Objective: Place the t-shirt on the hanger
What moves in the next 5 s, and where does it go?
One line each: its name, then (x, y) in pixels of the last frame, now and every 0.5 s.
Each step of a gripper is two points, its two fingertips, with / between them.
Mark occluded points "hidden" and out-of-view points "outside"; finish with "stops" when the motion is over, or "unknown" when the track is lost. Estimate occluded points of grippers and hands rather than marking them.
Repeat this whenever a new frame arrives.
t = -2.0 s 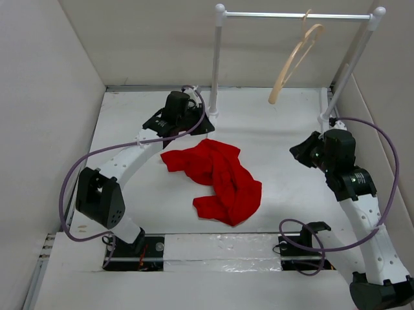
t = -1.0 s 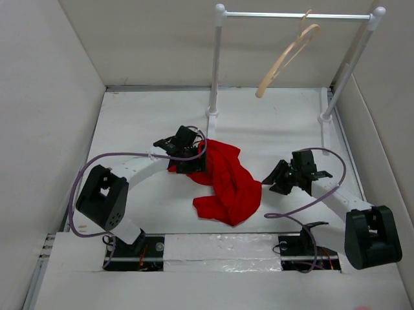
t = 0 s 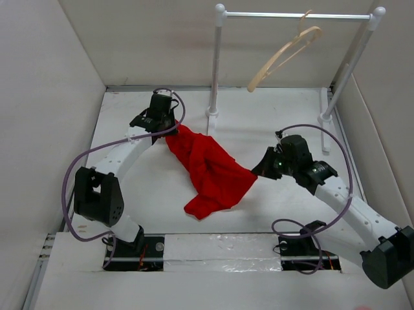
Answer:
beige clothes hanger: (287, 54) (294, 57) (294, 57) (287, 53) (287, 54) (292, 57) (286, 57) (293, 59) (296, 60) (294, 60) (299, 61)
robot's left gripper: (171, 130)/(173, 130) (178, 143)/(185, 143) (207, 187)/(219, 190) (199, 196)/(201, 196) (198, 167)/(205, 168) (236, 147)/(240, 148) (231, 144)/(237, 146) (234, 145)/(239, 148) (233, 145)/(238, 147) (236, 146)/(238, 147) (238, 147)/(240, 148)
robot's right gripper: (252, 172)/(252, 172) (253, 188)/(262, 191) (239, 162)/(245, 165) (241, 148)/(241, 148) (243, 137)/(248, 140) (268, 157)/(268, 157) (273, 167)/(273, 167) (271, 168)/(271, 168) (270, 169)/(271, 169) (270, 169)/(271, 170) (265, 168)/(270, 171)

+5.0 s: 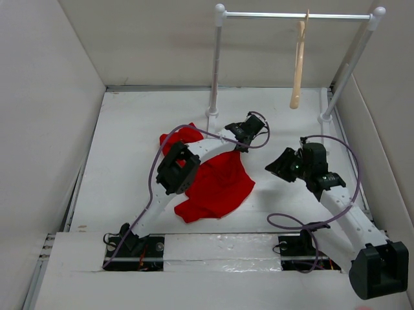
robot's left gripper: (238, 147)/(239, 148) (236, 144)/(239, 145) (238, 145)/(241, 146) (236, 150)/(240, 152) (238, 150)/(239, 151) (240, 145)/(242, 146) (240, 147)/(242, 148) (235, 138)/(237, 139) (239, 145)/(241, 145) stops
robot's right gripper: (266, 168)/(270, 171) (258, 168)/(261, 170) (248, 160)/(250, 161) (247, 158)/(249, 160) (246, 158)/(248, 159) (245, 154)/(246, 155) (242, 150)/(242, 150) (261, 128)/(261, 128) (321, 27)/(340, 30) (307, 50)/(323, 50) (293, 51)/(306, 51)

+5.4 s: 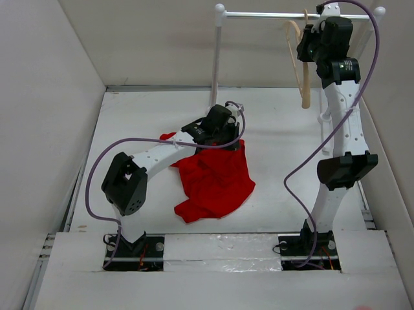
red t-shirt: (210, 175) (210, 175) (209, 174) (209, 173) (208, 173) (206, 172) (201, 161) (201, 158) (202, 152) (202, 145) (202, 142)
beige clothes hanger: (300, 57) (303, 65) (294, 100) (278, 160) (274, 174) (258, 168) (250, 156) (243, 145) (229, 128) (219, 116) (218, 112)
robot's left gripper: (238, 146)/(240, 147) (237, 145)/(239, 146) (232, 138)/(234, 138) (231, 127)/(233, 127) (230, 126)/(232, 127) (234, 129)/(236, 130) (224, 101)/(226, 101) (224, 101)/(226, 101) (229, 100)/(231, 100) (216, 103)/(224, 103) (188, 75)/(203, 69)
robot's right gripper: (300, 47)/(302, 47) (310, 42)/(311, 42) (298, 80)/(299, 81) (280, 158)/(281, 158) (279, 164)/(280, 164) (252, 158)/(253, 158) (251, 148)/(252, 148) (252, 136)/(253, 136) (232, 114)/(233, 114) (220, 106)/(221, 106) (224, 100)/(225, 100)

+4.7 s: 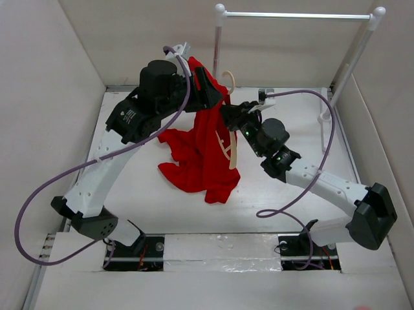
red t-shirt: (202, 142) (202, 143) (202, 146) (202, 146) (202, 143) (202, 141) (202, 141) (203, 139) (203, 130) (203, 134) (202, 149)
beige clothes hanger: (218, 113) (218, 113) (219, 114) (219, 116) (216, 118) (215, 114) (216, 115) (216, 110) (211, 87) (210, 94) (210, 127)
robot's left gripper: (206, 96)/(221, 95) (194, 70)/(207, 63) (211, 76)/(220, 72) (214, 81)/(218, 79) (217, 85)/(218, 84) (217, 85)/(218, 84) (217, 85)/(219, 83) (217, 78)/(218, 76) (209, 51)/(209, 49) (209, 50)/(209, 49) (211, 101)/(211, 99)
robot's right gripper: (221, 103)/(222, 103) (226, 98)/(227, 98) (222, 101)/(223, 101) (218, 106)/(219, 106) (224, 120)/(231, 119) (240, 138)/(240, 138) (229, 161)/(237, 158) (232, 154)/(232, 154) (230, 169)/(230, 169) (227, 176)/(227, 176) (215, 176)/(222, 174)

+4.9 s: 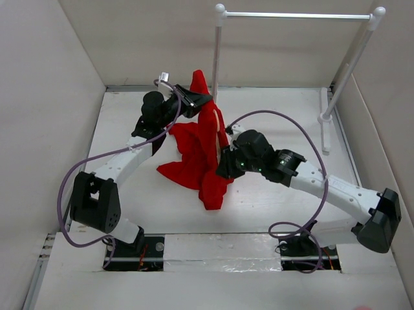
red t-shirt: (202, 149) (202, 154) (202, 154) (202, 154) (204, 154) (205, 159) stops
beige clothes hanger: (210, 125) (212, 138) (212, 139) (213, 139) (213, 139) (214, 149) (216, 152) (217, 146) stops
robot's left gripper: (210, 97)/(211, 95) (212, 112)/(212, 110) (213, 112)/(213, 110) (215, 112)/(215, 111) (215, 113)/(216, 111) (216, 125)/(217, 123) (218, 126)/(219, 124) (217, 116)/(217, 114) stops
robot's right gripper: (216, 172)/(219, 171) (224, 166)/(237, 162) (220, 168)/(227, 165) (223, 155)/(223, 155) (225, 126)/(225, 126) (222, 122)/(222, 122) (225, 127)/(225, 127) (234, 133)/(241, 134) (222, 170)/(228, 167) (221, 179)/(225, 177) (224, 176)/(224, 176)

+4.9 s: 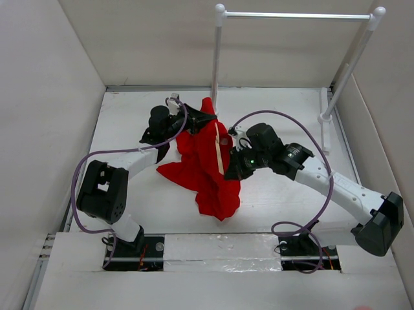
red t-shirt: (207, 161) (205, 160) (206, 167) (207, 173) (208, 172) (208, 170) (208, 170) (210, 172) (216, 165) (221, 164) (223, 164)
beige clothes hanger: (216, 146) (214, 143) (215, 153) (216, 158) (218, 156) (219, 154) (220, 153) (223, 155) (234, 147) (238, 142) (240, 141)
robot's left gripper: (216, 118)/(216, 116) (213, 119)/(214, 117) (216, 128)/(216, 126) (215, 131)/(216, 129) (218, 126)/(218, 124) (218, 125)/(218, 122) (218, 124)/(217, 122) (217, 125)/(217, 120) (205, 104)/(211, 100) (211, 112)/(221, 113) (225, 115)/(230, 116)
robot's right gripper: (224, 178)/(224, 178) (222, 160)/(222, 160) (203, 151)/(203, 151) (193, 160)/(197, 157) (213, 153)/(213, 153) (219, 183)/(231, 178) (218, 170)/(226, 168) (223, 162)/(225, 161) (236, 151)/(238, 151) (240, 147)/(241, 147) (244, 146)/(245, 146)

